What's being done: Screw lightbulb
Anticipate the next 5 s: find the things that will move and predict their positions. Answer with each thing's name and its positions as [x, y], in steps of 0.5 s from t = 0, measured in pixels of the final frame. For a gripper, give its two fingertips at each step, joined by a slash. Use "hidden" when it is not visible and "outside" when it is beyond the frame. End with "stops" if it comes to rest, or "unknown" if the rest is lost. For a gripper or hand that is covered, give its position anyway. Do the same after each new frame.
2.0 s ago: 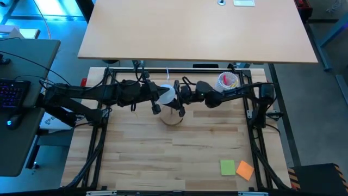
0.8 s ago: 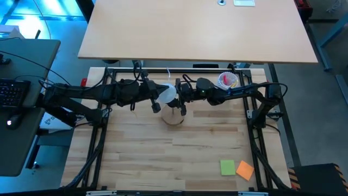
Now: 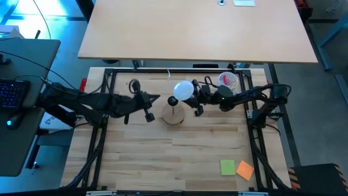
white light bulb: [184, 91] [194, 117] [196, 117] [195, 118] [194, 120] [191, 120] [188, 120] [184, 113] [181, 101] [172, 92] [169, 88]
robot's left gripper: [159, 95]/[159, 95] [158, 105]/[158, 105] [159, 104]/[159, 104] [158, 105]/[158, 105] [157, 105]/[157, 105] [157, 106]/[157, 106] [157, 106]/[157, 106] [157, 106]/[157, 106] [156, 103]/[156, 103] [152, 91]/[152, 91] [153, 86]/[153, 86]
robot's right gripper: [181, 98]/[180, 94] [195, 122]/[196, 119] [197, 123]/[198, 119] [198, 126]/[199, 119] [197, 125]/[197, 118] [195, 125]/[195, 118] [192, 124]/[192, 119] [190, 121]/[190, 117] [182, 108]/[182, 103] [167, 97]/[166, 92] [170, 92]/[169, 87]

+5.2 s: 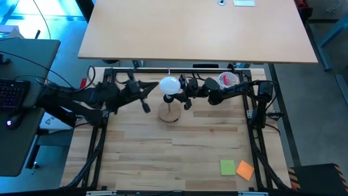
robot's left gripper: [159, 82]/[159, 82] [168, 80]/[168, 80] [168, 84]/[168, 84] [167, 87]/[167, 87] [167, 91]/[167, 91] [167, 91]/[167, 91] [168, 90]/[168, 90] stops
robot's right gripper: [169, 93]/[168, 88] [167, 95]/[167, 89] [167, 95]/[167, 90] [167, 95]/[167, 89] [170, 95]/[169, 88] [177, 90]/[178, 83] [177, 92]/[178, 85] [177, 92]/[178, 85] [177, 89]/[179, 82] [180, 88]/[181, 80] [171, 86]/[172, 77]

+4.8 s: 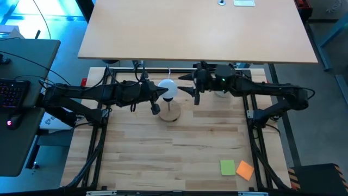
robot's left gripper: [167, 89]/[167, 89] [166, 88]/[166, 88] [162, 84]/[162, 84] [144, 88]/[144, 88] [156, 98]/[158, 101] [162, 90]/[166, 97] [165, 88]/[169, 96] [168, 88]/[170, 93] stops
robot's right gripper: [177, 87]/[178, 78] [167, 85]/[167, 77] [167, 85]/[168, 78] [166, 85]/[167, 78] [166, 85]/[167, 78] [166, 85]/[167, 78] [166, 85]/[167, 78] [166, 85]/[167, 77] [166, 84]/[167, 76] [166, 85]/[167, 78] [167, 82]/[169, 75]

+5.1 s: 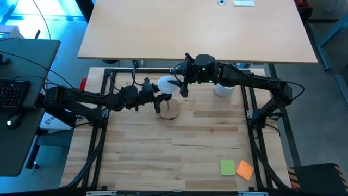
robot's right gripper: [169, 82]/[170, 74] [183, 86]/[185, 77] [189, 98]/[191, 91] [188, 96]/[190, 89] [184, 104]/[183, 96] [172, 98]/[172, 90] [171, 94]/[170, 85] [165, 93]/[165, 83] stops

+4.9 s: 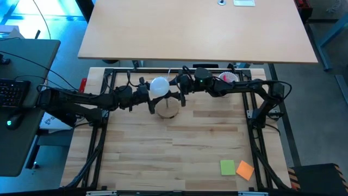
white light bulb: [160, 88] [165, 88] [166, 85] stops
robot's left gripper: [162, 86]/[166, 95] [164, 87]/[166, 94] [164, 87]/[166, 92] [161, 88]/[164, 93] [157, 90]/[160, 95] [153, 84]/[155, 88] [159, 74]/[159, 76] [162, 76]/[162, 76] [160, 79]/[160, 79] stops

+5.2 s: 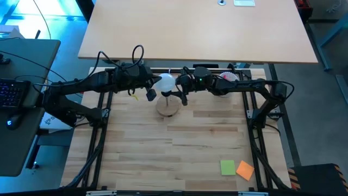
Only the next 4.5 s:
robot's left gripper: [161, 79]/[161, 80] [161, 78]/[161, 78] [161, 78]/[161, 78] [160, 77]/[160, 77] [161, 75]/[161, 75] [156, 72]/[156, 72] [151, 93]/[152, 93] [154, 89]/[154, 89] [155, 82]/[155, 82] [152, 82]/[152, 82]
robot's right gripper: [167, 92]/[167, 85] [170, 92]/[170, 84] [171, 91]/[171, 84] [171, 93]/[171, 85] [169, 92]/[170, 84] [173, 89]/[174, 81] [185, 78]/[187, 72] [179, 71]/[179, 71] [173, 78]/[173, 78] [177, 80]/[177, 79]

